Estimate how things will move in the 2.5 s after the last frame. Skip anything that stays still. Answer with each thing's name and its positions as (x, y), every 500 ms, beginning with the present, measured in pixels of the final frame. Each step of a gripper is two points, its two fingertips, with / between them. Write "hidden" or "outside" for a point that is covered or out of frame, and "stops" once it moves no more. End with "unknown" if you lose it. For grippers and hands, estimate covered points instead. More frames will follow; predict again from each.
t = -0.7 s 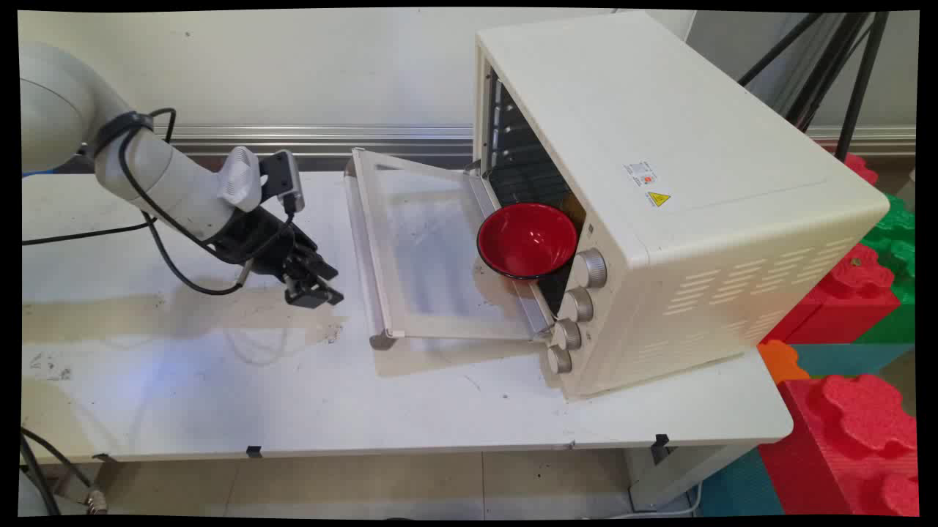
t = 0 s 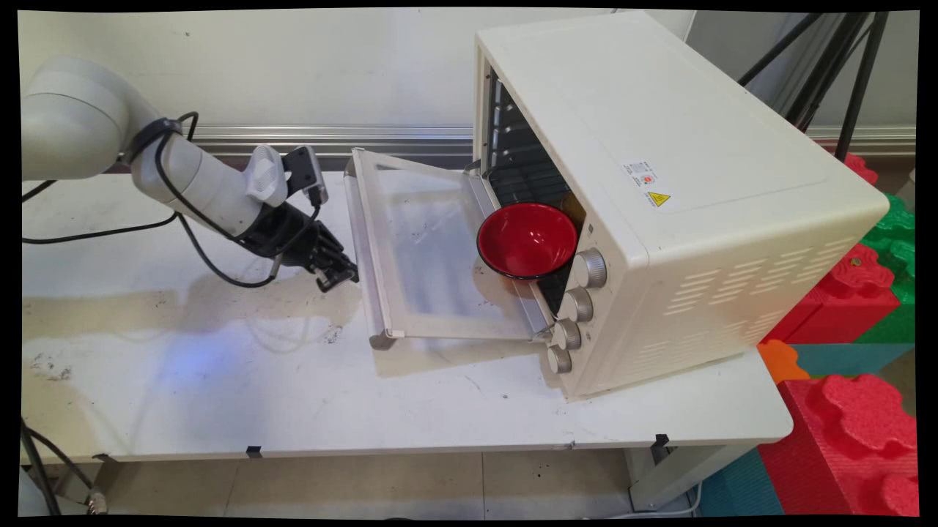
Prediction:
glass oven door: (435, 252) (443, 244) (450, 235) (467, 222) (485, 208) (500, 196)
red bowl: (526, 240) (534, 239) (541, 239) (545, 238) stops
black robot gripper: (356, 280)/(355, 268) (366, 258)/(364, 247) (375, 237)/(374, 227) (396, 215)/(396, 205) (418, 193)/(419, 184) (435, 176)/(438, 167)

